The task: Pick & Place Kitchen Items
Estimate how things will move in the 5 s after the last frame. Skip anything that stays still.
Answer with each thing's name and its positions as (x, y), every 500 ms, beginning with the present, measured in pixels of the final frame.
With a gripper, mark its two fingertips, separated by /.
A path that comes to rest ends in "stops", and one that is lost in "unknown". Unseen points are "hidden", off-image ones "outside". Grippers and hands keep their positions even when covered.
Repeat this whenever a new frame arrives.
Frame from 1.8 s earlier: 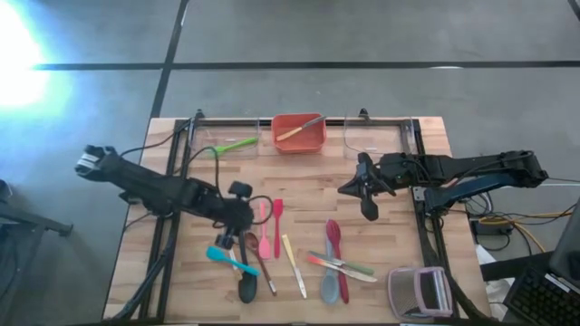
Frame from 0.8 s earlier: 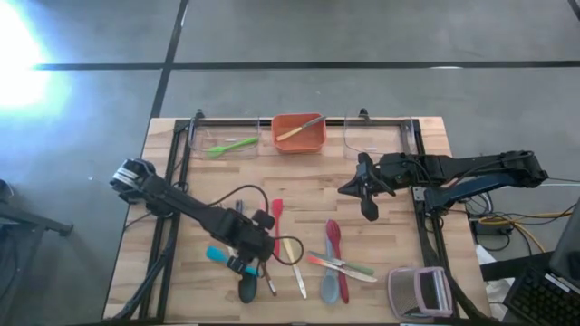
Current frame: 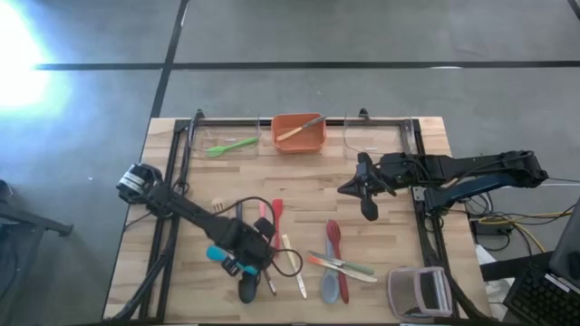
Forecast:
dark brown wooden spoon: (260, 264) (260, 264) (260, 264) (260, 264) (260, 264) (261, 264) (262, 264) (270, 257) (281, 249) (291, 235) (303, 197)
robot's left gripper: (260, 247)/(253, 255) (262, 246)/(255, 254) (264, 253)/(257, 260) (263, 259)/(257, 264) (263, 261)/(257, 266) (262, 262)/(260, 263) (265, 261)/(264, 262) (265, 261)/(263, 262) (272, 256)/(270, 257) (297, 232)/(296, 234) (310, 194)/(310, 196)

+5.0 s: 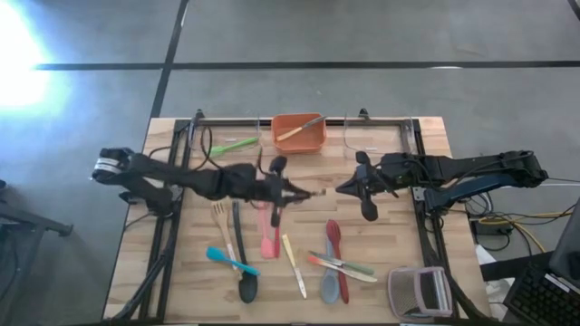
dark brown wooden spoon: (303, 197) (304, 181) (304, 177) (304, 177) (304, 177) (305, 177) (316, 170) (341, 156) (366, 140) hidden hidden
robot's left gripper: (310, 194)/(310, 196) (307, 177)/(307, 179) (308, 176)/(308, 177) (308, 176)/(308, 178) (308, 176)/(308, 178) (308, 175)/(308, 181) (307, 174)/(307, 191) (301, 184)/(301, 200) (289, 188)/(290, 204) (279, 187)/(280, 203) (278, 188)/(279, 204)
robot's right gripper: (336, 191)/(336, 191) (331, 184)/(331, 182) (315, 183)/(315, 171) (296, 179)/(297, 167) (297, 173)/(297, 172) (298, 173)/(298, 172) (302, 171)/(302, 170) (334, 153)/(334, 152) (361, 133)/(361, 132) (370, 114)/(370, 113) (370, 119)/(371, 119)

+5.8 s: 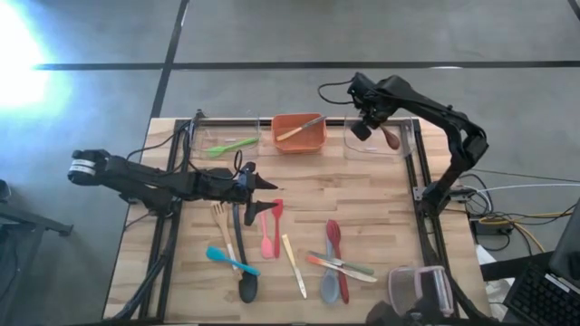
dark brown wooden spoon: (383, 129) (381, 129) (373, 123) (365, 122) (364, 128) hidden hidden hidden (380, 133) (380, 135) (380, 140)
robot's right gripper: (374, 124)/(374, 123) (374, 128)/(374, 127) (363, 117)/(363, 117) (361, 116)/(362, 116) (360, 123)/(361, 122) (367, 117)/(368, 116) (377, 118)/(377, 118) (380, 119)/(381, 119) (378, 123)/(379, 122) (378, 128)/(378, 127) (376, 133)/(377, 133)

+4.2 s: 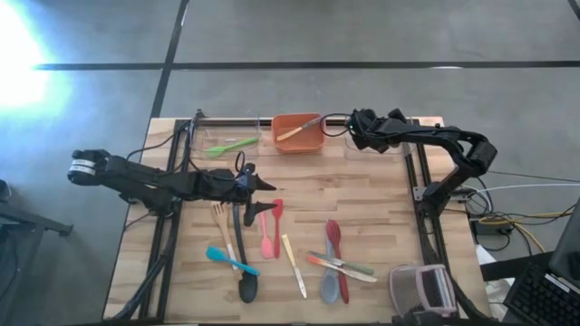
dark brown wooden spoon: (380, 133) (380, 137) (378, 144) (374, 149) stops
robot's right gripper: (379, 125)/(380, 124) (377, 130)/(378, 129) (375, 136)/(375, 135) (370, 141)/(371, 141) (369, 143)/(370, 143) (368, 144)/(370, 142) (367, 144)/(371, 140) (366, 145)/(373, 139) stops

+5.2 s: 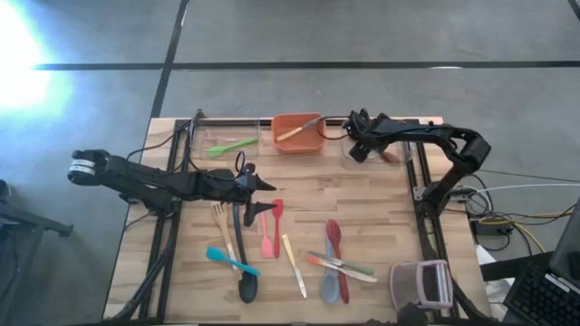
robot's right gripper: (364, 143)/(372, 134) (367, 136)/(374, 128) (372, 122)/(374, 121) (362, 136)/(362, 136) (351, 165)/(351, 165) (350, 193)/(350, 193) (361, 233)/(361, 233) (361, 255)/(361, 255) (358, 263)/(359, 260) (356, 270)/(358, 259) (358, 272)/(360, 261)

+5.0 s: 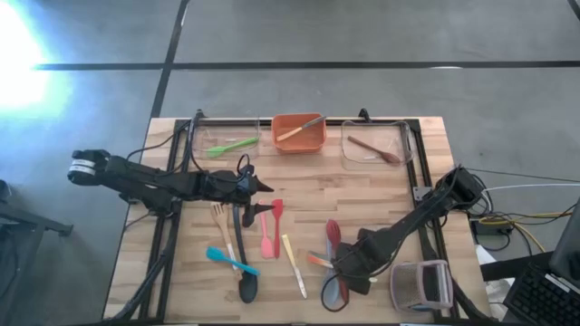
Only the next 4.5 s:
green-handled knife: (342, 263) (342, 264) (342, 264) (343, 259) (344, 254) (345, 248) (345, 204) (343, 165) (340, 138) (332, 120)
robot's right gripper: (358, 272)/(360, 261) (359, 272)/(361, 262) (359, 270)/(362, 263) (360, 268)/(361, 265) (360, 268)/(361, 265) (362, 260)/(363, 257) (366, 215)/(367, 212) (361, 173)/(362, 170) (366, 146)/(367, 143) (354, 123)/(355, 120)

